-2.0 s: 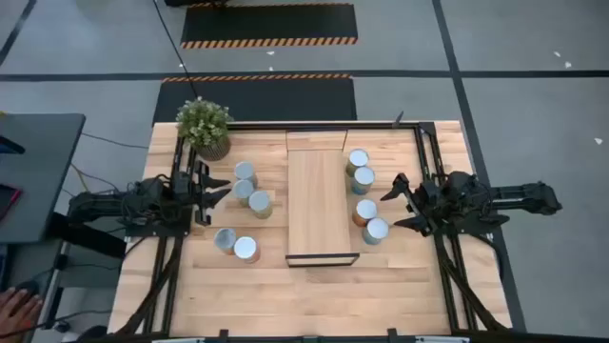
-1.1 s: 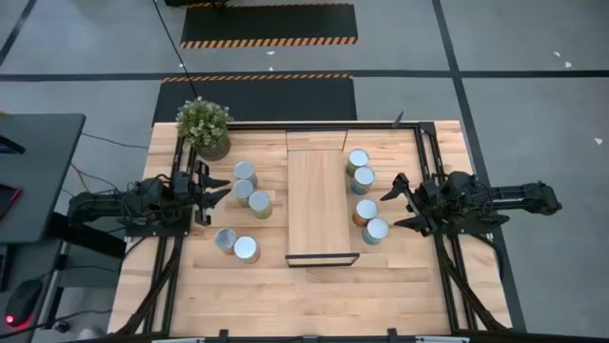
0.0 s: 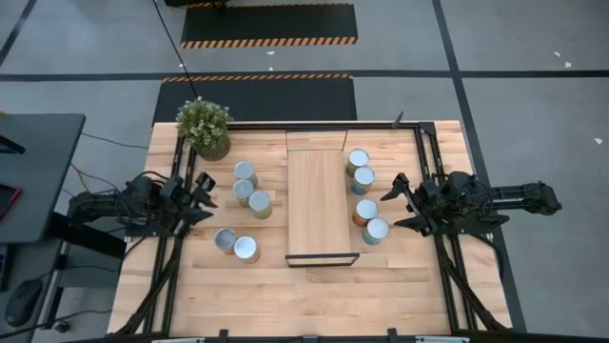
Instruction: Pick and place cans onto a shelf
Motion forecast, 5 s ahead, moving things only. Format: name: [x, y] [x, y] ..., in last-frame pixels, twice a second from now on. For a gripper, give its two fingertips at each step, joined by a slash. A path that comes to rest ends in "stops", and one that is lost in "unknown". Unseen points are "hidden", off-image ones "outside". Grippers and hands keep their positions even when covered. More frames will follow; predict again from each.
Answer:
robot's left gripper: [218, 207]/[213, 214] [228, 210]/[225, 217] [241, 196]/[237, 212] [249, 188]/[251, 202] [254, 182]/[258, 196] [257, 185]/[261, 199] [235, 183]/[240, 197] [237, 209]/[239, 224] [234, 238]/[235, 255] [234, 232]/[236, 255] [239, 235]/[240, 258]
robot's right gripper: [394, 223]/[380, 199] [394, 223]/[380, 199] [393, 213]/[382, 189] [395, 207]/[387, 181] [393, 183]/[390, 161] [383, 186]/[381, 166] [370, 198]/[370, 176] [363, 200]/[364, 175] [359, 200]/[360, 176] stops

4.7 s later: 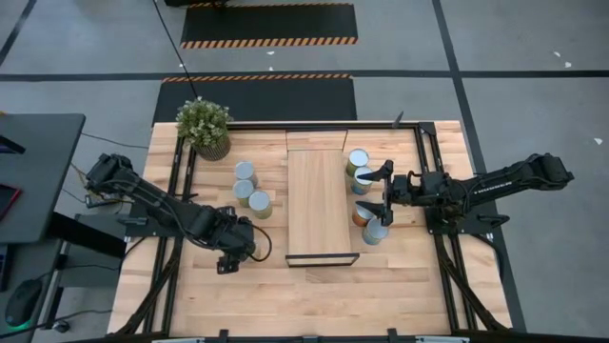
orange can: [247, 250] [251, 246] [254, 243] [265, 229] [287, 202] [301, 185] [304, 179] [305, 175] [305, 175] hidden hidden
robot's left gripper: [236, 233]/[238, 257] [240, 235]/[240, 259] [247, 235]/[247, 256] [257, 219]/[260, 240] [283, 182]/[283, 202] [300, 169]/[296, 188] [299, 154]/[293, 177] [294, 141]/[293, 165] [307, 158]/[303, 182] [317, 156]/[317, 182] [311, 155]/[309, 178]

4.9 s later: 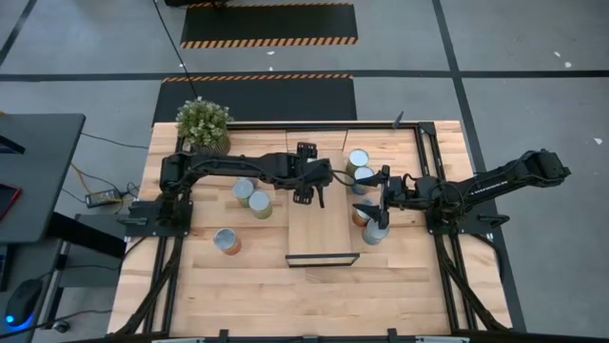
olive green can: [357, 163] [357, 163] [357, 163] [357, 163] [357, 163] [357, 163] [357, 163] [357, 163] [365, 161] [373, 159] [376, 157]
robot's left gripper: [313, 157]/[311, 181] [302, 146]/[302, 169] [302, 156]/[305, 181] [296, 162]/[303, 188] [292, 176]/[298, 204] [280, 166]/[289, 192] [262, 155]/[274, 180] stops
robot's right gripper: [352, 204]/[354, 181] [352, 204]/[354, 181] [352, 205]/[354, 182] [352, 206]/[354, 183] [349, 208]/[352, 185] [342, 175]/[354, 156] [344, 170]/[356, 152] [347, 160]/[361, 144] [354, 163]/[367, 147] [380, 161]/[393, 143] [380, 159]/[393, 141]

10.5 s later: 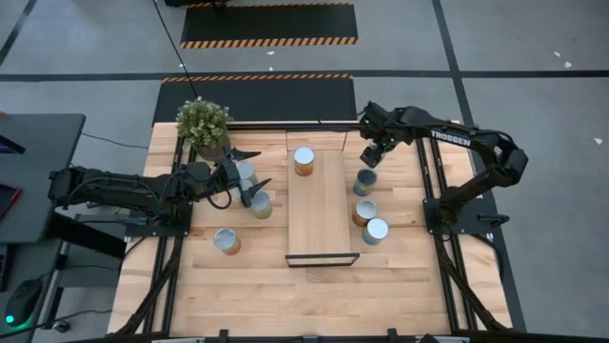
olive green can: [375, 152] [342, 174] [319, 190] [312, 194] [313, 196] [315, 198] [314, 199] [302, 194] [301, 192] [301, 190] [301, 183]
robot's right gripper: [369, 156]/[381, 142] [339, 180]/[347, 162] [317, 199]/[323, 179] [311, 209]/[314, 190] [312, 214]/[315, 193] [311, 207]/[315, 185] [331, 207]/[334, 184] [314, 192]/[321, 171] [311, 202]/[315, 179] [300, 206]/[299, 183] [302, 188]/[303, 166]

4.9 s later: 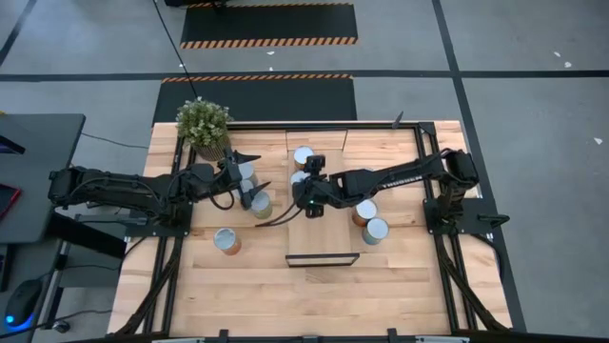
light green can: [261, 205] [261, 205] [261, 205] [261, 205] [261, 205] [261, 205] [261, 205] [261, 205] [263, 206] [281, 213] [298, 220]
robot's left gripper: [261, 157]/[271, 182] [256, 154]/[268, 178] [251, 167]/[260, 190] [248, 205]/[250, 226] [236, 194]/[245, 217] [252, 187]/[256, 212] [261, 187]/[262, 210] [261, 189]/[261, 212] [264, 196]/[264, 214] [282, 200]/[282, 220] [303, 207]/[300, 228]
robot's right gripper: [301, 191]/[302, 169] [305, 189]/[306, 166] [316, 197]/[317, 173] [327, 198]/[330, 174] [326, 202]/[329, 178] [323, 206]/[326, 181] [323, 205]/[328, 181] [324, 205]/[328, 181] [324, 206]/[328, 182] stops

